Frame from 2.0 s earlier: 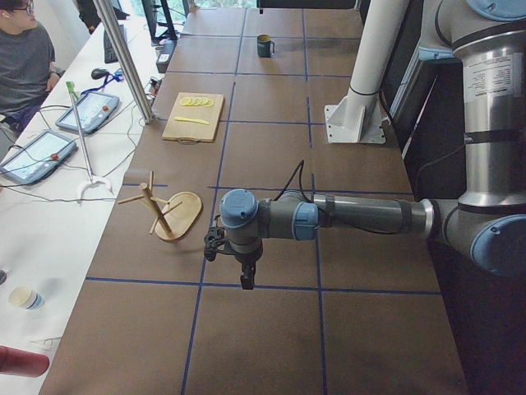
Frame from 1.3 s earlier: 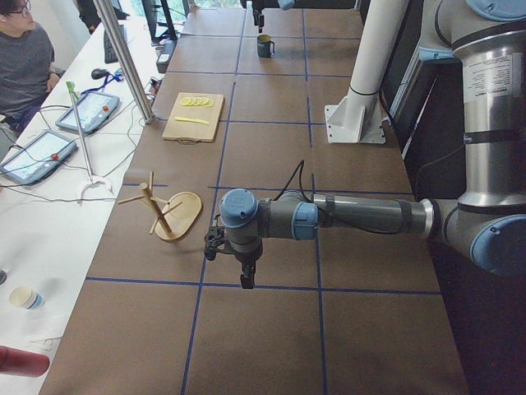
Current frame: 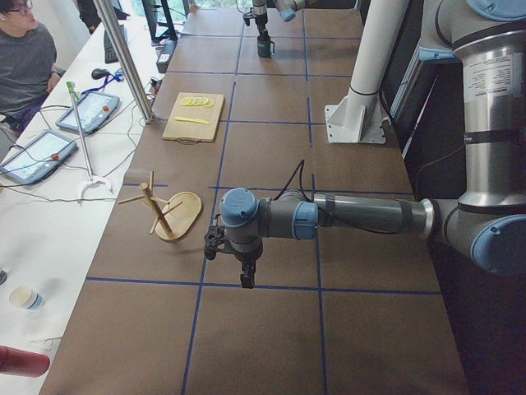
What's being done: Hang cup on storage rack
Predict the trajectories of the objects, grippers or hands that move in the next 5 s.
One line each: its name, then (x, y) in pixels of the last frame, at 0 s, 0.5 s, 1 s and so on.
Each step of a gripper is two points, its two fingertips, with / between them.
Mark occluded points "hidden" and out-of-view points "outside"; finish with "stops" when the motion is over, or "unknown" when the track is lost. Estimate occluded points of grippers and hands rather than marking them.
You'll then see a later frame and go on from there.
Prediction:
dark teal cup: (265, 46) (260, 48) (255, 49) (257, 65) (260, 85) (263, 106) (265, 115) stops
robot's left gripper: (251, 283)/(254, 255) (251, 283)/(254, 254) (250, 283)/(254, 254) (250, 282)/(254, 254) (249, 282)/(253, 253) (250, 282)/(254, 254) (251, 283)/(254, 254) (251, 283)/(254, 254) (249, 282)/(253, 253) (238, 269)/(244, 241) (221, 251)/(231, 225)
robot's right gripper: (267, 44)/(263, 37) (264, 44)/(263, 42) (257, 44)/(257, 43) (253, 61)/(253, 61) (258, 83)/(258, 82) (265, 105)/(265, 105) (268, 111)/(269, 109) (259, 103)/(264, 94) (240, 72)/(244, 63) (232, 38)/(232, 30) (247, 14)/(243, 7)

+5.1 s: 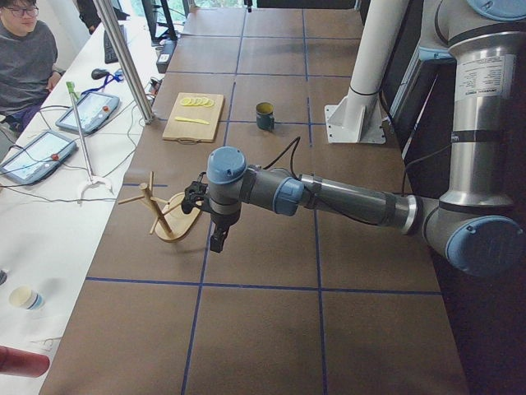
dark teal cup: (265, 116) (265, 116) (265, 116) (265, 116) (265, 116) (265, 116) (265, 113) (265, 111) (264, 106) (258, 96) (238, 91)
robot's left gripper: (219, 249)/(230, 223) (211, 212)/(229, 193) (224, 160)/(244, 149) (241, 134)/(259, 126) (265, 127)/(281, 119) (268, 127)/(282, 120) (266, 124)/(280, 117) (268, 120)/(274, 117) (270, 113)/(273, 111) (268, 104)/(270, 100) (248, 93)/(248, 88)
robot's right gripper: (250, 11)/(246, 4) (265, 1)/outside stops

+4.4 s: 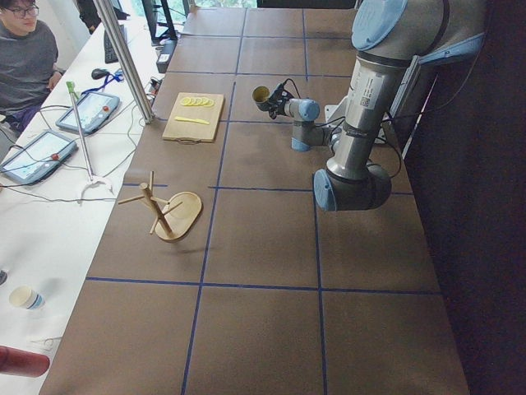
dark teal cup: (262, 98) (245, 91) (211, 94) (175, 98) (166, 115) (160, 133) (154, 151) (156, 168) (158, 179) (155, 181) (152, 183)
robot's left gripper: (270, 106)/(272, 103) (256, 95)/(256, 91) (220, 86)/(219, 81) (186, 93)/(183, 91) (177, 121)/(173, 120) (166, 137)/(161, 135) (165, 148)/(161, 146) (170, 168)/(165, 167) (171, 176)/(167, 175) (177, 178)/(162, 175) (183, 177)/(165, 172)

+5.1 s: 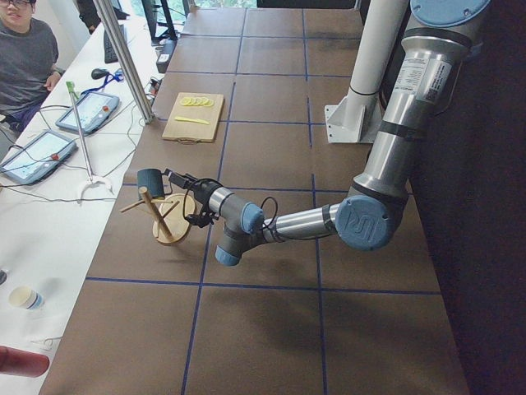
robot's left gripper: (185, 176)/(167, 171) (212, 172)/(198, 160) (226, 186)/(225, 162) (220, 210)/(231, 184) (198, 236)/(216, 215) (176, 261)/(199, 246) (177, 291)/(203, 277) (231, 296)/(240, 267) (246, 293)/(248, 263) (252, 297)/(253, 267) (255, 298)/(256, 268)

